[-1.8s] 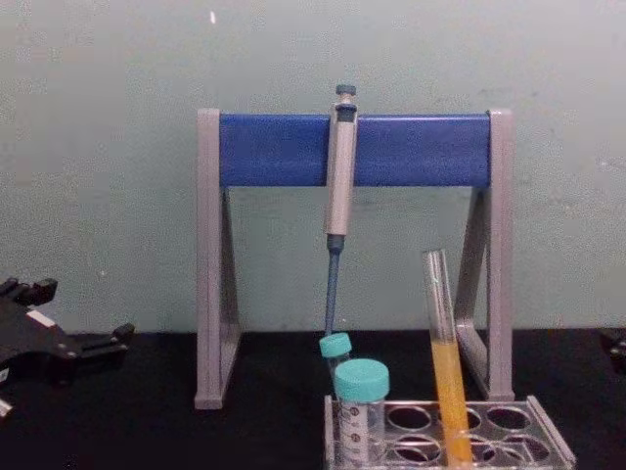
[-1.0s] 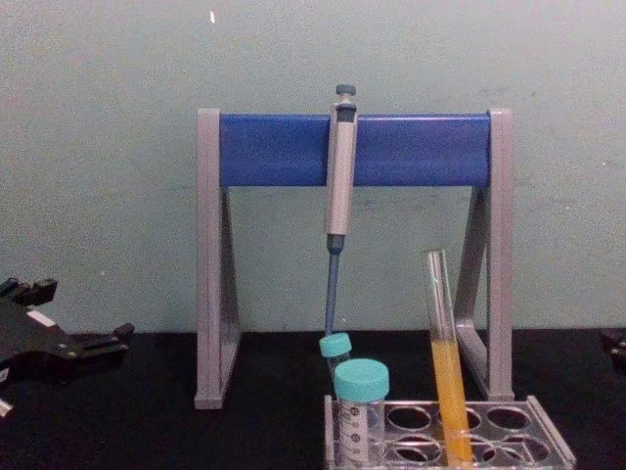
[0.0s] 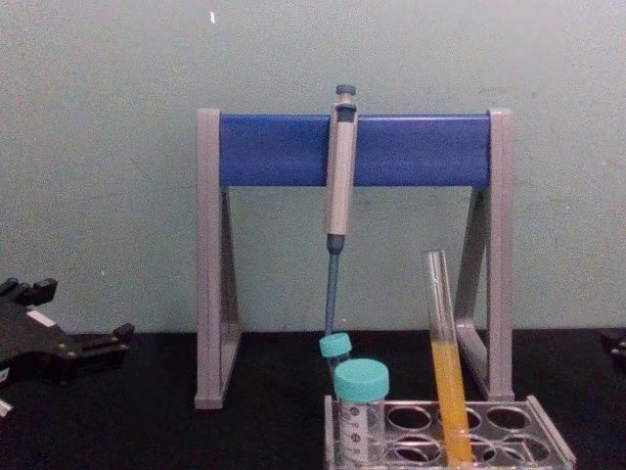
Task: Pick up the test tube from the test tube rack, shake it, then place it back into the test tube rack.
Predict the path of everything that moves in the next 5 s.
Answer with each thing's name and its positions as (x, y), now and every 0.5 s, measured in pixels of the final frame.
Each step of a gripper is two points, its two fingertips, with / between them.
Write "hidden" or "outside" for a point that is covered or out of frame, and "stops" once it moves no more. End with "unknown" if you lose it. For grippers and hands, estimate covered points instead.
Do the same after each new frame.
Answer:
robot's right gripper: (611, 338)/outside (611, 338)/outside (612, 339)/outside (582, 340)/outside (506, 350)/(570, 318) (436, 374)/(494, 337) (406, 367)/(464, 335) (397, 360)/(456, 328) (401, 357)/(451, 331) (416, 350)/(439, 338) (423, 348)/(437, 340)

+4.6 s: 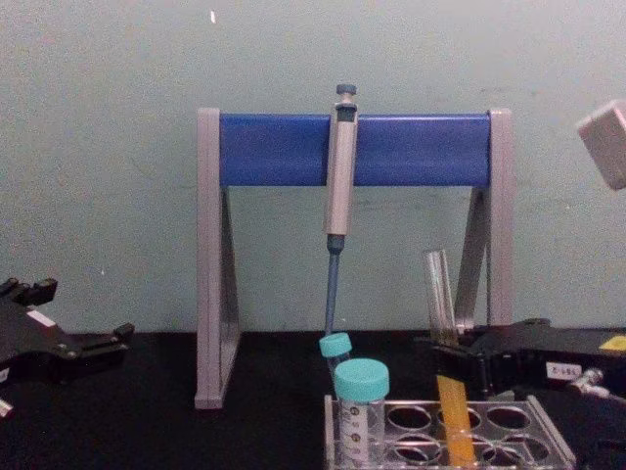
glass test tube with orange liquid: (449, 362) (448, 360) (461, 348) (472, 284) (496, 268) (520, 252) (502, 245) (456, 233) (483, 221) (503, 257) (469, 249)
robot's right gripper: (420, 349)/(438, 339) (422, 347)/(436, 339) (432, 329)/(446, 321) (448, 264)/(463, 257) (438, 185)/(453, 180) (474, 187)/(490, 182) (486, 236)/(500, 228) (421, 201)/(436, 196) (452, 193)/(468, 188) (496, 238)/(511, 230) (430, 237)/(444, 231)

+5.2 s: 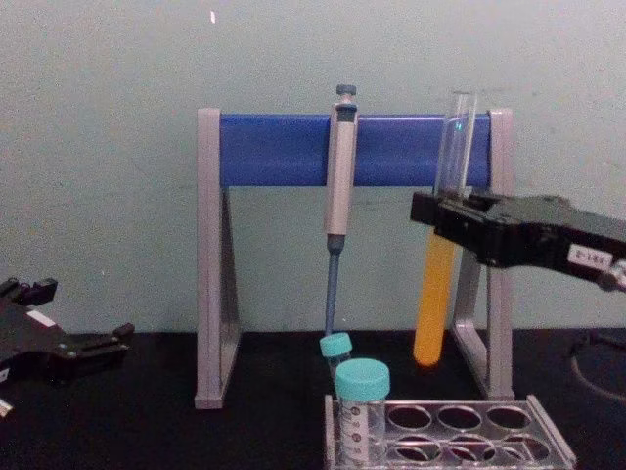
glass test tube with orange liquid: (445, 229) (467, 213) (499, 222) (506, 273) (449, 248) (456, 225) (462, 228) (467, 229) (471, 233) (479, 250) (476, 282)
robot's right gripper: (419, 207)/(434, 202) (443, 190)/(459, 186) (472, 199)/(488, 194) (480, 245)/(495, 237) (409, 212)/(425, 207) (442, 201)/(458, 196) (445, 203)/(461, 199) (444, 205)/(461, 201) (445, 199)/(461, 195) (456, 226)/(472, 220) (451, 257)/(467, 251)

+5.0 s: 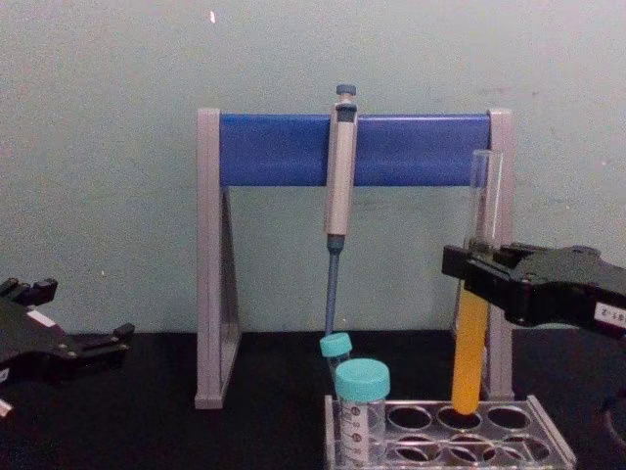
glass test tube with orange liquid: (476, 282) (472, 297) (472, 322) (470, 338) (467, 353) (465, 363) (464, 363) (453, 362) stops
robot's right gripper: (451, 257)/(467, 251) (448, 272)/(463, 265) (447, 296)/(463, 290) (444, 316)/(460, 309) (442, 339)/(457, 332) (440, 351)/(456, 344) (441, 351)/(457, 343) (425, 356)/(466, 336) (414, 362)/(479, 332) (483, 340)/(550, 311) (582, 361)/outside

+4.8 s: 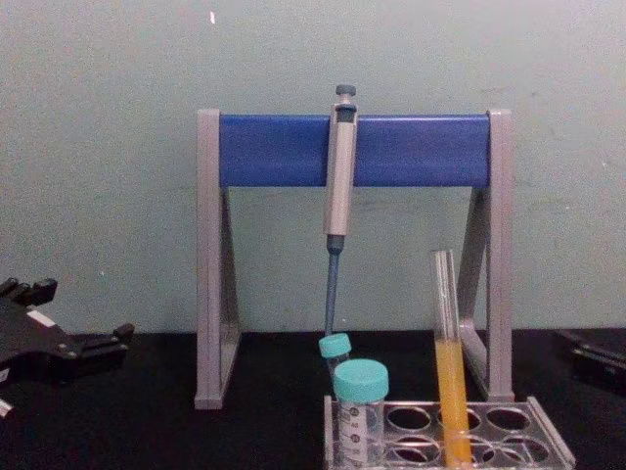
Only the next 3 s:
robot's right gripper: (553, 341)/outside (586, 406)/outside (575, 434)/outside stops

